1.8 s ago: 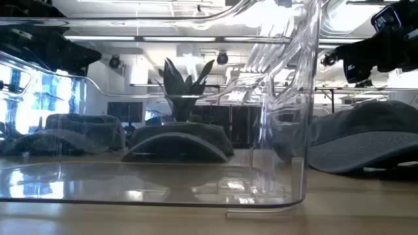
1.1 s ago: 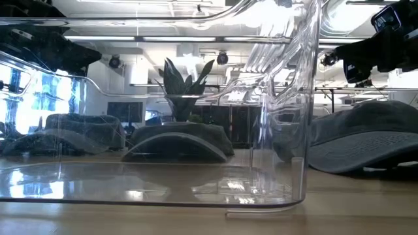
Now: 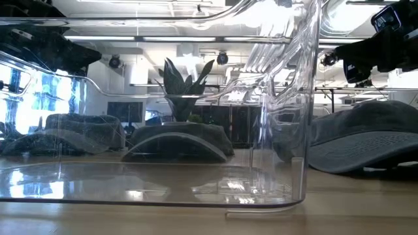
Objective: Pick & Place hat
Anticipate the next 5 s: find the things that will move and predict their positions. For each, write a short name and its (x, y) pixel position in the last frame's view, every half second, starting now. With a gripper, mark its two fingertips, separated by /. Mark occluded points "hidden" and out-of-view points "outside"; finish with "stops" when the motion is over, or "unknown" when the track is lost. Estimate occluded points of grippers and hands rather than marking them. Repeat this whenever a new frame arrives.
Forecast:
gray baseball cap: (363, 136) (363, 136) (363, 136) (363, 136) (360, 135) (356, 134) (353, 133) (321, 106) (290, 82) (270, 72) (279, 81)
robot's left gripper: (96, 43)/(96, 42) (99, 41)/(99, 41) (101, 34)/(101, 34) (101, 35)/(101, 35) (101, 35)/(101, 35) (101, 35)/(101, 35) (102, 30)/(102, 30) (115, 14)/(115, 14) outside outside (275, 0)/outside
robot's right gripper: (334, 54)/(334, 54) outside (310, 26)/(310, 26) (351, 70)/(350, 75) (369, 115)/(373, 133) (381, 107)/(384, 140) (372, 84)/(366, 123) (340, 68)/(335, 78) (283, 12)/(283, 13) (278, 23)/(277, 23) (287, 7)/(287, 7)

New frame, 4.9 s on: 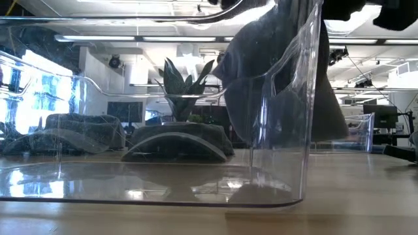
gray baseball cap: (279, 80) (282, 83) (284, 86) (289, 85) (293, 81) (296, 81) (302, 79) (308, 77) (299, 79) (289, 83) (285, 83)
robot's right gripper: (289, 14)/(288, 14) (289, 7)/(289, 7) (301, 20)/(300, 20) outside outside/(318, 21) outside outside outside outside/(338, 10) (327, 27)/(326, 28) (311, 37)/(311, 37)

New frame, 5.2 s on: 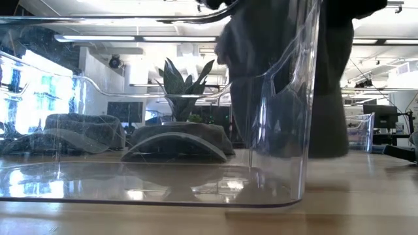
gray baseball cap: (287, 78) (317, 69) (310, 75) (284, 70) (235, 30) (196, 14) (164, 45) (132, 76) (120, 94) (125, 101) (127, 99)
robot's left gripper: outside outside outside outside outside outside outside outside outside (108, 26)/(108, 26) (119, 12)/(118, 11)
robot's right gripper: (322, 22)/(321, 23) outside outside/(351, 22) (360, 22)/(358, 23) outside outside outside outside outside/(189, 3) (203, 5)/(195, 25) (208, 30)/(200, 43)

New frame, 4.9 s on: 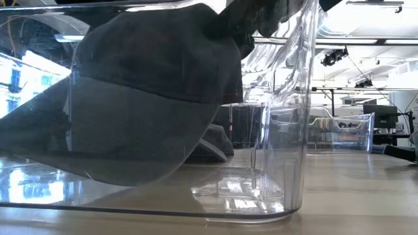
gray baseball cap: (127, 99) (126, 98) (124, 96) (127, 96) (139, 96) (135, 95) (130, 95) (124, 98) (124, 101) (130, 104) (133, 105)
robot's left gripper: (119, 17)/(119, 17) outside outside outside outside outside outside outside outside (116, 16)/outside (135, 12)/outside
robot's right gripper: (206, 32)/(199, 45) (227, 3)/(211, 22) outside outside outside outside outside outside outside outside outside/(226, 2)

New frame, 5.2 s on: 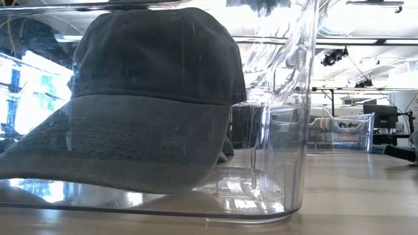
dark green baseball cap: (406, 152) (406, 152) (406, 152) (408, 150) (413, 140) hidden (397, 84) (383, 92) (375, 76) (377, 66) (375, 81)
robot's left gripper: outside (178, 46)/(183, 41) outside outside outside outside outside outside outside outside outside
robot's right gripper: outside (351, 20)/(330, 34) outside outside outside outside outside (408, 23)/(403, 26) (396, 3)/(389, 7) (395, 12)/(386, 18) (389, 11)/(380, 17)

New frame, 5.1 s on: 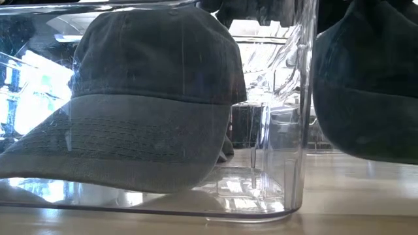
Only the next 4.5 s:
dark green baseball cap: (375, 84) (371, 85) (366, 82) (368, 79) (369, 77) (365, 78) (368, 83) (372, 89) (373, 82) (374, 75)
robot's left gripper: outside (370, 2)/outside outside outside outside outside outside outside (380, 13)/outside outside
robot's right gripper: (389, 10)/(380, 16) outside outside outside outside outside outside outside outside outside

